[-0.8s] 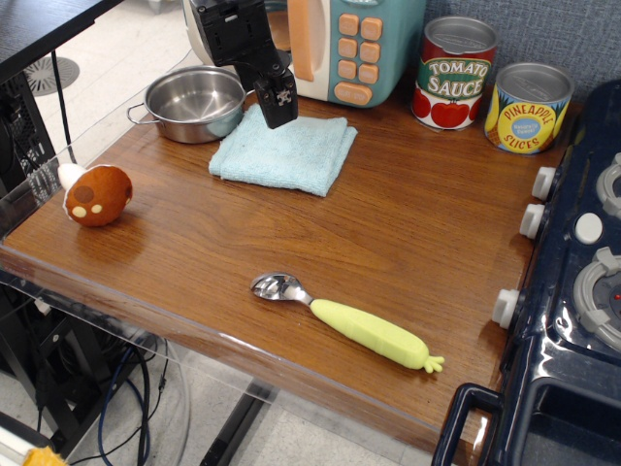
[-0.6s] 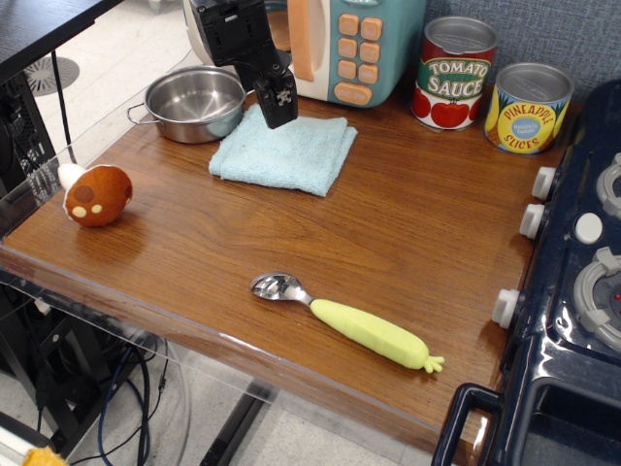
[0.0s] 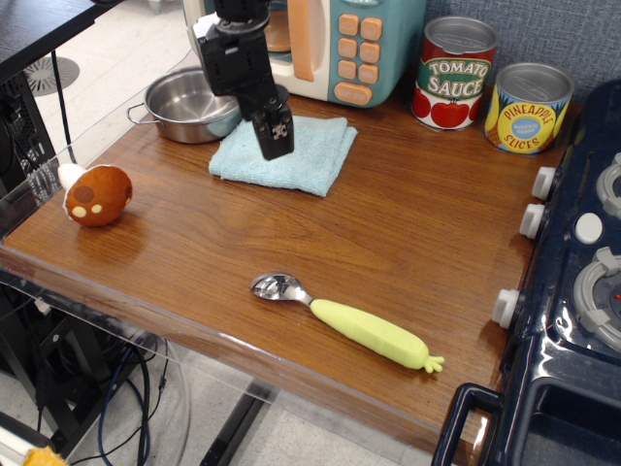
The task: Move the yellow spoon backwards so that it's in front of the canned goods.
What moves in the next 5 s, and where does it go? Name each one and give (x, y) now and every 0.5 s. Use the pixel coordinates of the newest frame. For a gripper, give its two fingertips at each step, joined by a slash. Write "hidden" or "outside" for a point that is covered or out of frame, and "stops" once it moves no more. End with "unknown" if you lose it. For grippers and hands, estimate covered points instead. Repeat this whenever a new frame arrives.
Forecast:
spoon with yellow handle: (350, 322) (350, 322) (350, 322) (350, 322) (350, 322) (348, 321) (338, 317) (365, 212) (399, 139) (429, 137) (432, 158)
black robot gripper: (278, 155)/(274, 120) (283, 187)/(287, 136) (282, 287)/(315, 223) (307, 329)/(346, 266) (330, 355)/(370, 300) (347, 356)/(380, 317) (338, 343)/(361, 313) (371, 236)/(387, 206) (409, 162)/(420, 133) (440, 160)/(449, 132) (441, 180)/(451, 154)

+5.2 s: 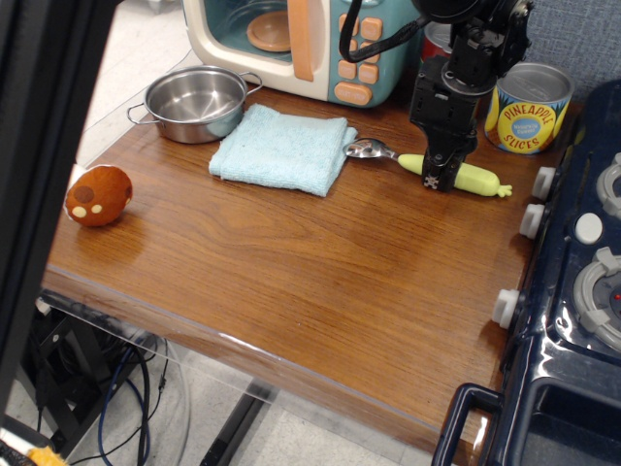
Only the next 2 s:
black robot gripper: (440, 189)/(449, 163) (434, 186)/(449, 151) (425, 165)/(440, 123) (429, 140)/(443, 100) (420, 128)/(434, 90)

